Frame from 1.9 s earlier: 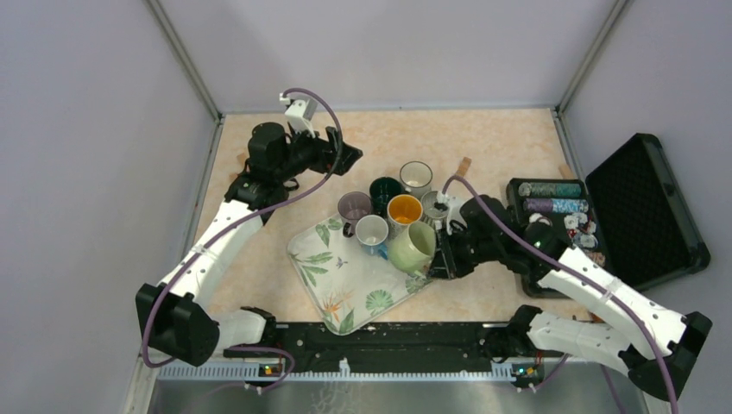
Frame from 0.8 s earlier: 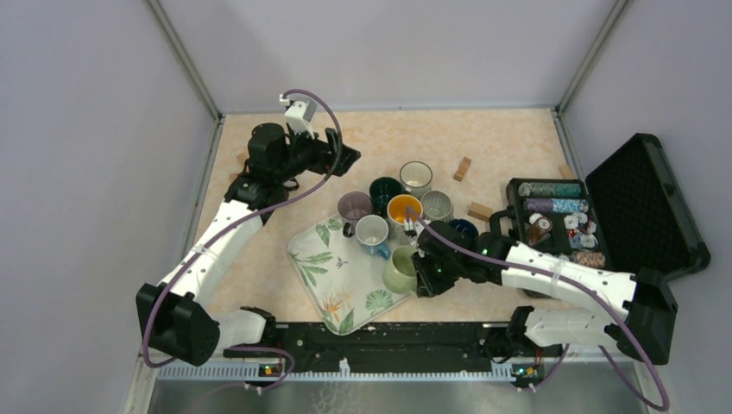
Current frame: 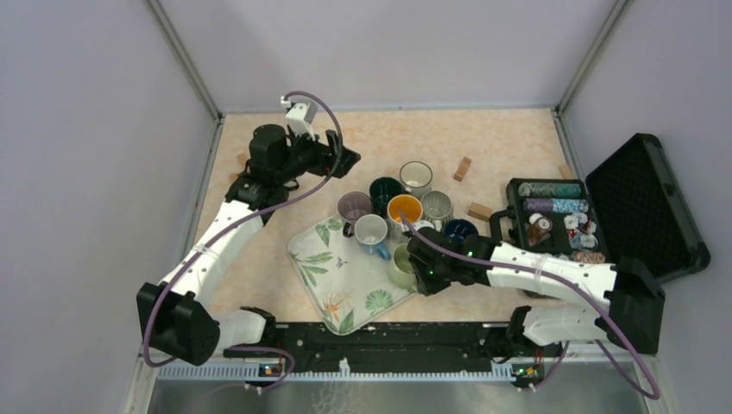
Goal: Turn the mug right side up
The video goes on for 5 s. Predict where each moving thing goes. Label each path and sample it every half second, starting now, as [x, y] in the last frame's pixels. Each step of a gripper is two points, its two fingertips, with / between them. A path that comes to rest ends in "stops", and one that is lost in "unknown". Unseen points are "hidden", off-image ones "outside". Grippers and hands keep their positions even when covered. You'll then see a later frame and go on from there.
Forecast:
robot's left gripper: [333, 149]/[359, 155] [333, 152]/[359, 158] [333, 153]/[359, 159] [329, 160]/[355, 164] [313, 169]/[342, 168] [290, 183]/[321, 176] [274, 197]/[306, 184] [277, 207]/[306, 193] [283, 209]/[311, 195] [279, 208]/[306, 192] [288, 198]/[300, 172]
robot's right gripper: [421, 288]/[423, 286] [421, 287]/[423, 286] [420, 289]/[424, 287] [414, 289]/[424, 284] [399, 283]/[428, 267] [403, 234]/[434, 224] [397, 192]/[425, 186] [395, 187]/[420, 181] [394, 188]/[418, 181] stops

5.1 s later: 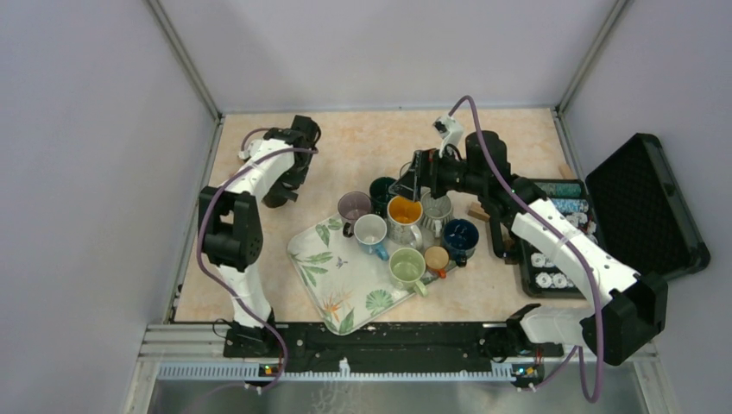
black mug with cream interior: [276, 193] [276, 193] [276, 194] [276, 197] [275, 200] [274, 201] [273, 201] [274, 200] [278, 187] [301, 158] [338, 122]
robot's left gripper: [289, 198]/[299, 171] [286, 199]/[289, 175] [285, 199]/[288, 183] [287, 206]/[290, 198] [283, 214]/[288, 206] [280, 214]/[290, 202] [280, 209]/[288, 198] [281, 205]/[284, 202] [284, 197]/[288, 193] [306, 161]/[309, 158] [344, 139]/[345, 136]
robot's right gripper: [391, 187]/[413, 180] [389, 188]/[410, 180] [388, 188]/[409, 181] [387, 187]/[408, 180] [387, 187]/[408, 180] [386, 188]/[408, 181] [387, 190]/[408, 183] [387, 190]/[408, 183] [386, 189]/[408, 183] [382, 180]/[402, 176] [372, 171]/[389, 171]

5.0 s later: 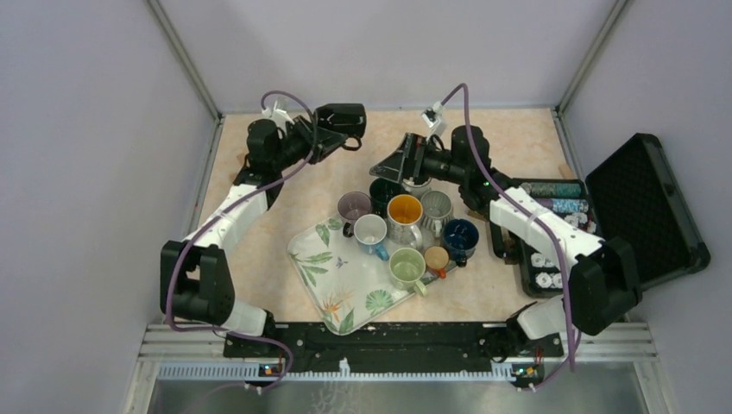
black mug with cream interior: [341, 120] [364, 119] [375, 124] [377, 124] [381, 126] [386, 131] [390, 130] [391, 131] [384, 145] [375, 166] [366, 186]
robot's left gripper: [345, 139]/[347, 136] [367, 140]/[368, 137] [379, 144]/[379, 142] [381, 147]/[381, 145] [385, 148]/[385, 146] [384, 159]/[389, 151] [370, 173]/[384, 166] [348, 173]/[370, 168] [325, 162]/[352, 157] [312, 151]/[339, 142] [311, 146]/[336, 137]
robot's right gripper: [371, 170]/[388, 170] [367, 155]/[378, 158] [372, 151]/[379, 155] [380, 151]/[381, 152] [383, 153]/[384, 154] [387, 159]/[389, 160] [392, 156]/[394, 156] [393, 158]/[396, 158] [389, 170]/[391, 170] [385, 191]/[387, 190] [379, 209]/[381, 207]

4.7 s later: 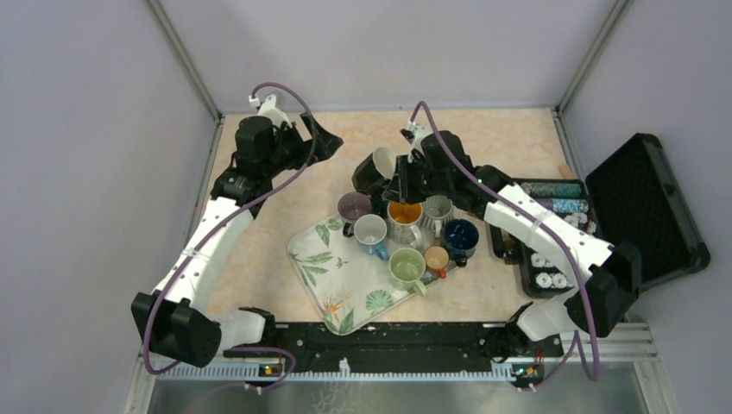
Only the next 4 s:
black mug with cream interior: [374, 170] [362, 194] [345, 220] [331, 235] [324, 238] stops
robot's left gripper: [315, 149]/[341, 140] [304, 146]/[329, 135] [295, 150]/[320, 138] [273, 136]/[302, 124] [270, 137]/[299, 124] [272, 137]/[300, 124] [274, 137]/[302, 125] [281, 135]/[309, 127] [323, 143]/[353, 146]
robot's right gripper: [384, 195]/[387, 195] [376, 216]/[379, 214] [362, 245]/[365, 242] [345, 254]/[348, 251] [343, 257]/[345, 254] [341, 254]/[344, 252] [326, 256]/[342, 240] [328, 227]/[357, 206] [384, 182]/[416, 175]

